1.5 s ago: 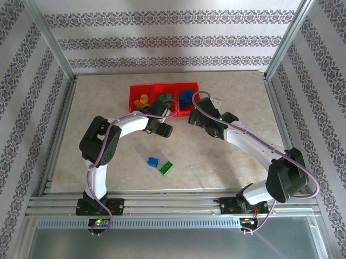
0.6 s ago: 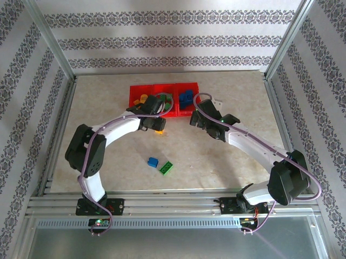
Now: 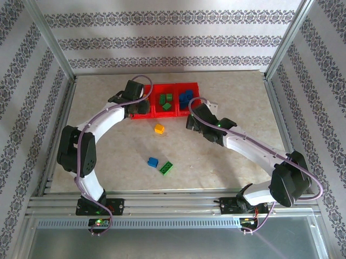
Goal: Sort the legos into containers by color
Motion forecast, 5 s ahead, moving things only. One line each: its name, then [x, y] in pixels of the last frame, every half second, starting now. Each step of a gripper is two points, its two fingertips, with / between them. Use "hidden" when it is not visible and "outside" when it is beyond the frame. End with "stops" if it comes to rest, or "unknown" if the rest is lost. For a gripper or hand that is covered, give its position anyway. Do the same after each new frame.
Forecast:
yellow square lego brick: [159, 129] hidden hidden hidden hidden [138, 106] stops
robot's left gripper: [136, 107]/[146, 107] [149, 122]/[162, 125] [152, 127]/[163, 129] [154, 127]/[161, 128] [149, 113]/[156, 115] [134, 98]/[142, 99] [134, 99]/[144, 99] [126, 98]/[145, 97] [115, 109]/[134, 105] [110, 114]/[130, 110] [111, 115]/[131, 110]
robot's right gripper: [193, 120]/[213, 124] [195, 120]/[215, 124] [196, 119]/[216, 124] [197, 119]/[216, 124] [196, 119]/[216, 124] [184, 130]/[204, 132] [174, 150]/[194, 149] [166, 164]/[185, 160] [160, 172]/[178, 165] [158, 171]/[177, 164] [169, 169]/[185, 164]

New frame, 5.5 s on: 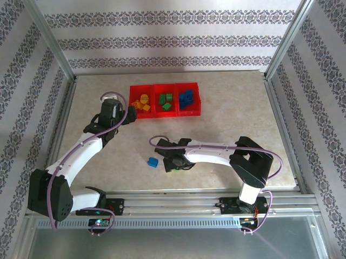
green rectangular lego brick: [175, 168] [175, 167] [176, 167] hidden hidden hidden hidden [157, 106] stops
robot's left gripper: [112, 114]/[131, 110] [113, 114]/[132, 110] [113, 116]/[132, 112] [113, 118]/[132, 113] [111, 121]/[130, 116] [111, 125]/[129, 120] [115, 129]/[134, 125] [128, 135]/[146, 134] [137, 143]/[155, 146] [145, 155]/[161, 162] [144, 159]/[158, 164]
robot's right gripper: [171, 166]/[186, 163] [170, 166]/[180, 164] [172, 164]/[178, 164] [171, 149]/[176, 148] [162, 109]/[168, 108] [160, 100]/[166, 99] [158, 100]/[166, 99] [159, 97]/[170, 96] [170, 107]/[188, 106] [186, 120]/[205, 121] [189, 120]/[209, 122]

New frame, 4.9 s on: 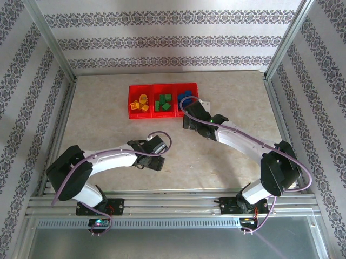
robot's left gripper: [144, 159]/[158, 164] [146, 160]/[157, 164] [149, 160]/[156, 163] [157, 149]/[164, 151] [170, 118]/[178, 121] [174, 96]/[181, 99] [173, 86]/[180, 88] [177, 89]/[184, 90] [181, 99]/[187, 101] [182, 100]/[190, 103] [181, 100]/[190, 103]
robot's right gripper: [189, 120]/[209, 122] [189, 120]/[209, 122] [189, 120]/[209, 122] [194, 120]/[214, 123] [208, 124]/[228, 130] [214, 129]/[233, 137] stops

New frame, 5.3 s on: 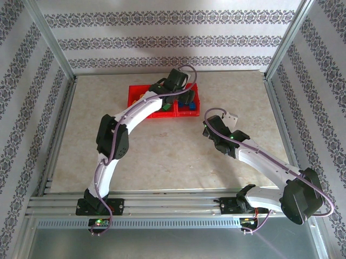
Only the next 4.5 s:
robot's left gripper: [179, 91]/[190, 95] [158, 91]/[177, 97] [115, 108]/[136, 106] [86, 129]/[106, 122] [84, 133]/[104, 127] [94, 126]/[113, 124] [103, 124]/[121, 124] [105, 119]/[123, 121] stops
robot's right gripper: [212, 128]/[231, 135] [212, 128]/[231, 135] [213, 126]/[233, 133] [225, 120]/[244, 128] [228, 116]/[248, 121] [236, 116]/[256, 122] [235, 115]/[255, 120] [231, 120]/[250, 124] [226, 121]/[244, 122] [224, 116]/[242, 116]

